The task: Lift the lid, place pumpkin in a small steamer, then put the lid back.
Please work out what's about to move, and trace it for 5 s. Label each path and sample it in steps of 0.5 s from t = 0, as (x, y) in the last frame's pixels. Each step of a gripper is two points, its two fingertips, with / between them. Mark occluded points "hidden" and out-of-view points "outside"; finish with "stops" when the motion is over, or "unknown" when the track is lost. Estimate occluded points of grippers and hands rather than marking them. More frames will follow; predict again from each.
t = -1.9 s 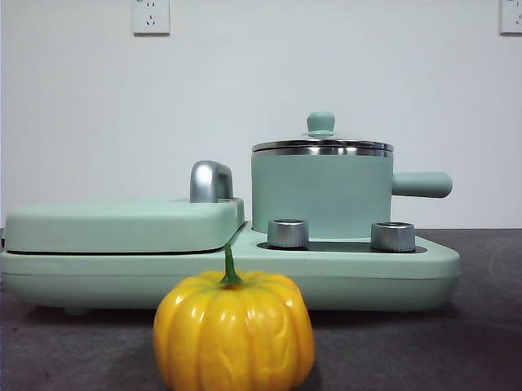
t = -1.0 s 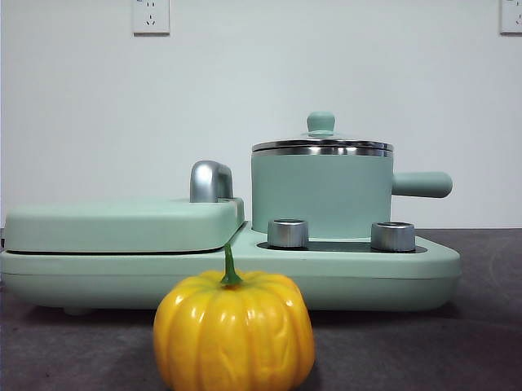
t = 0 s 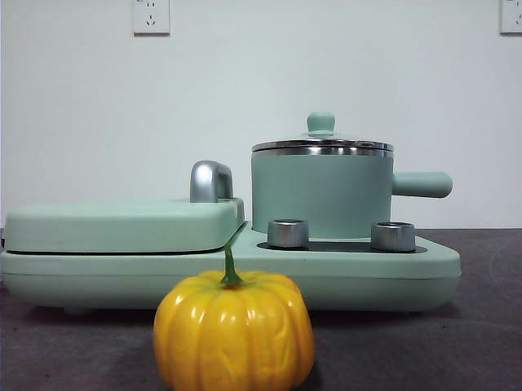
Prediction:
left gripper: outside outside (73, 38)/(76, 33) (126, 51)/(130, 47) (195, 66)/(198, 61) (214, 71)/(225, 65) (219, 55)/(237, 48) (240, 62)/(263, 55) (284, 96)/(308, 88) (313, 109)/(338, 103) (316, 122)/(339, 115)
right gripper: outside outside (466, 9)/(470, 13) (447, 23)/(451, 27) (429, 34)/(434, 39) (418, 42)/(429, 45) (408, 39)/(426, 41) (403, 19)/(425, 25) (401, 8)/(425, 18) stops

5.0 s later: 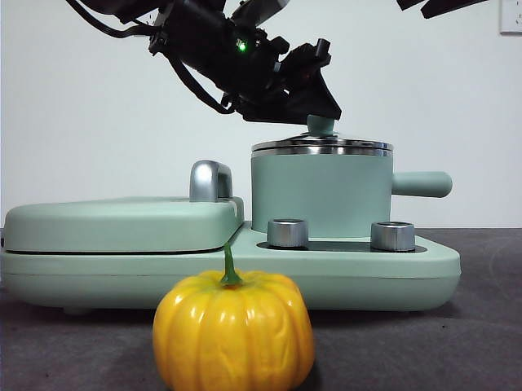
glass lid with green knob: (321, 137) (321, 137) (321, 137) (322, 137) (321, 130) (306, 105) (248, 72) (157, 53) (83, 32) (34, 37) (20, 42)
left gripper: (316, 121)/(339, 115) (315, 128)/(340, 123) (320, 127)/(338, 122) (320, 127)/(339, 122) (319, 117)/(338, 112) (303, 88)/(322, 82) (248, 52)/(266, 46) (164, 31)/(180, 27) (90, 7)/(106, 6) (38, 14)/(57, 13) (24, 17)/(43, 15)
right gripper: (400, 5)/(424, 15) (400, 5)/(424, 15) (400, 5)/(424, 15) (400, 5)/(424, 15) (400, 5)/(424, 15) (400, 5)/(424, 15) (400, 5)/(424, 15) (400, 5)/(424, 15) (400, 5)/(424, 15) (384, 6)/(405, 15) (295, 51)/(316, 65)

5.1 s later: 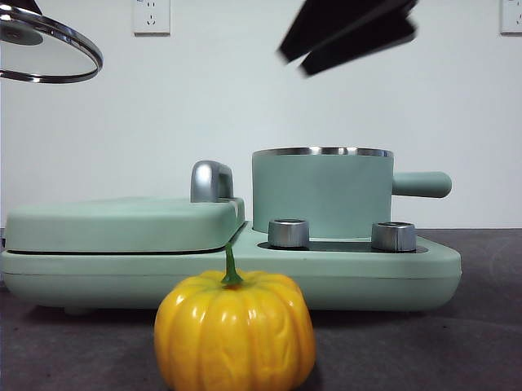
small yellow pumpkin: (234, 332) (234, 332) (234, 331) (242, 328) (244, 332) (244, 337) (247, 213) (257, 32) (302, 33) (301, 82) (304, 125)
right gripper: (283, 57)/(304, 72) (240, 177)/(266, 176) (229, 276)/(257, 251) (233, 323)/(260, 287) (233, 338)/(261, 300) (239, 344)/(262, 305) (236, 188)/(279, 184) (231, 0)/(301, 28) (279, 5)/(342, 25) (280, 63)/(337, 75) (284, 111)/(336, 116)

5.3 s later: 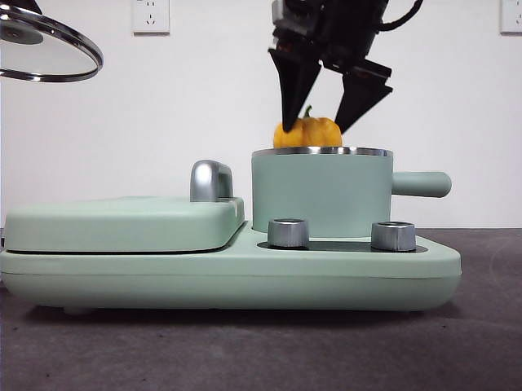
glass lid with green knob: (19, 42) (19, 41) (19, 41) (19, 41) (19, 41) (23, 39) (56, 40) (123, 48) (207, 70) (274, 96) (305, 111)
small yellow pumpkin: (308, 142) (312, 169) hidden hidden hidden hidden hidden hidden hidden hidden hidden
left gripper: (23, 16)/(42, 15) (23, 15)/(42, 14) (23, 15)/(42, 14) (23, 15)/(42, 14) (23, 15)/(42, 14) (28, 14)/(46, 12) (63, 13)/(84, 11) (130, 21)/(151, 18) (210, 45)/(231, 40) (272, 76)/(293, 69) (301, 97)/(322, 89)
right gripper: (287, 129)/(338, 133) (292, 159)/(334, 160) (288, 191)/(330, 191) (280, 180)/(330, 182) (293, 65)/(346, 80) (315, 7)/(367, 16) (350, 14)/(403, 29) (403, 20)/(460, 41) (454, 18)/(509, 40) (476, 18)/(520, 40) (482, 25)/(520, 47)

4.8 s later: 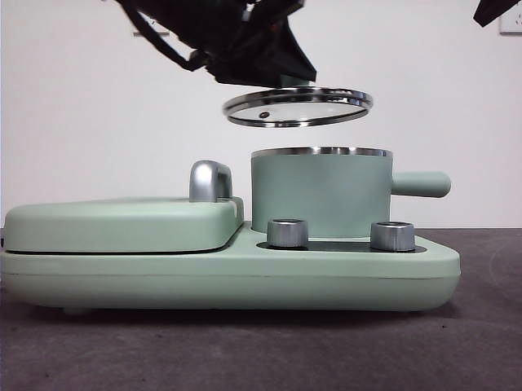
glass lid with green knob: (298, 102) (314, 123) (320, 135) stops
left gripper: (294, 86)/(315, 77) (310, 111)/(331, 104) (317, 125)/(338, 119) (316, 127)/(338, 123) (305, 133)/(343, 128) (292, 116)/(330, 104) (208, 111)/(246, 92) (78, 119)/(120, 102) (0, 116)/(31, 98) outside outside
right gripper: (480, 23)/(520, 45) (484, 28)/(520, 50) (487, 31)/(520, 53) (487, 31)/(520, 53) (487, 31)/(520, 53) (485, 29)/(520, 51) (485, 29)/(520, 51) (479, 30)/(520, 51) (448, 85)/(509, 102) (409, 94)/(469, 113) (423, 97)/(446, 105)

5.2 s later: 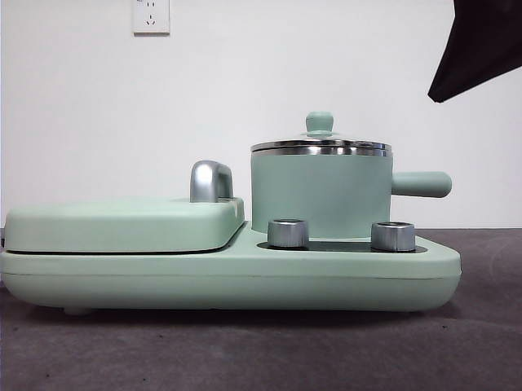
right gripper: (432, 98)/(439, 101) (425, 89)/(431, 93) (423, 86)/(429, 90) (422, 86)/(429, 90) (423, 86)/(429, 90) (446, 61)/(452, 65) outside outside outside outside outside

